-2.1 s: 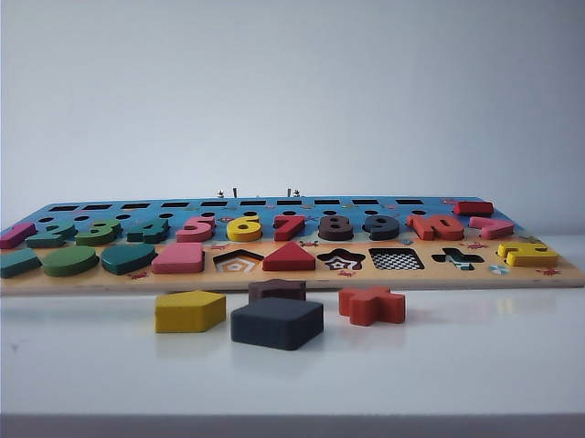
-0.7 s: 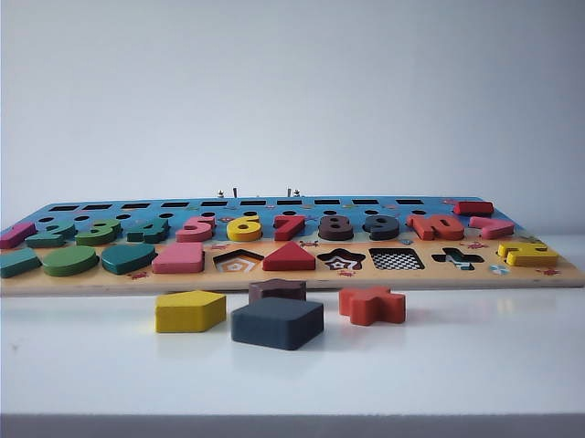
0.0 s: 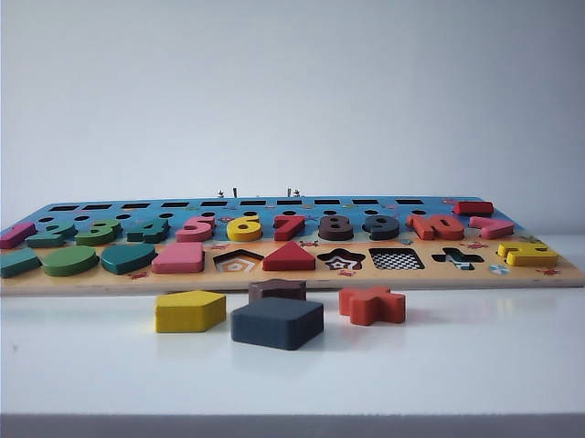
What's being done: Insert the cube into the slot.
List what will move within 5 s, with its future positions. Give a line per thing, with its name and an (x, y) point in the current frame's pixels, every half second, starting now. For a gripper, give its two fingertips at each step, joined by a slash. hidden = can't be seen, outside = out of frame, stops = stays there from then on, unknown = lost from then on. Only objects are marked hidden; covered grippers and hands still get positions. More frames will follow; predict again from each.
dark blue square block: (278, 323) (278, 323) (278, 323) (278, 323) (278, 323) (278, 323) (277, 324) (275, 325) (275, 325) (275, 319) (283, 233)
robot's left gripper: (0, 22)/(0, 22) (21, 12)/(21, 12) (42, 1)/(42, 1) stops
robot's right gripper: outside (481, 58)/(482, 58) (336, 20)/(379, 74) (315, 126)/(357, 166) (232, 228)/(295, 230) (204, 311)/(280, 293) (208, 333)/(277, 310) (214, 359)/(271, 333) (229, 356)/(270, 334) (232, 354)/(268, 334) (244, 266)/(273, 255)

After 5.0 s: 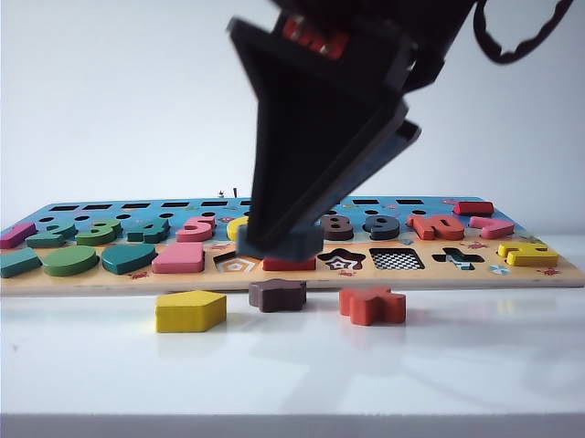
dark blue square block: (280, 241) (324, 147) (391, 164) (385, 191) (387, 211) (391, 226) (392, 231) (393, 238) (395, 246) stops
robot's right gripper: (239, 275)/(270, 264) (295, 172)/(307, 166) (380, 183)/(378, 169) (379, 212)/(376, 198) (386, 247)/(381, 230) (384, 248)/(376, 230) (386, 255)/(378, 237) (386, 263)/(378, 243) (390, 275)/(382, 254) (386, 273)/(378, 253) (386, 273)/(379, 253)

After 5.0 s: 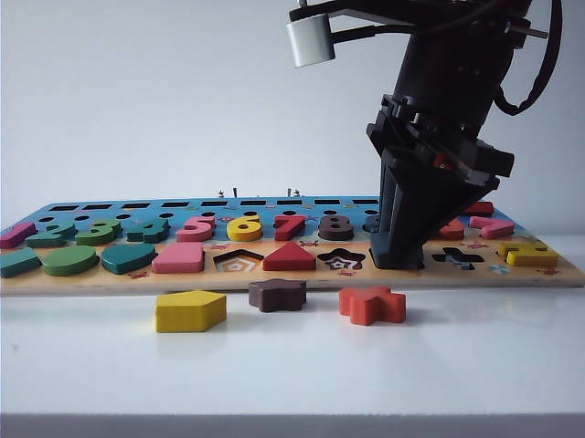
dark blue square block: (397, 250) (398, 250) (398, 250) (396, 249) (399, 251) (403, 255) (399, 254) (399, 254) (399, 254) (399, 254) (417, 271)
robot's right gripper: (386, 273)/(379, 253) (389, 275)/(382, 255) (389, 275)/(382, 255) (386, 274)/(378, 252) (389, 276)/(382, 254) (391, 280)/(382, 252) (387, 277)/(378, 250) (386, 277)/(378, 250) (387, 277)/(380, 251) (387, 277)/(381, 250) (377, 235)/(379, 213)

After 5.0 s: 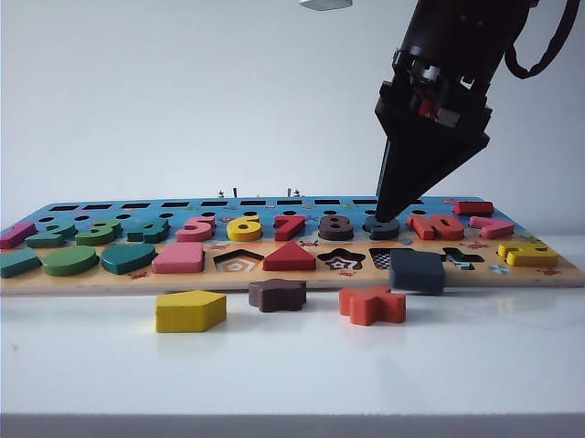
dark blue square block: (417, 271) (431, 290) stops
robot's right gripper: (377, 235)/(379, 213) (389, 206)/(400, 191) (398, 73)/(428, 80) (498, 157)/(536, 167) (555, 167)/outside outside outside outside outside stops

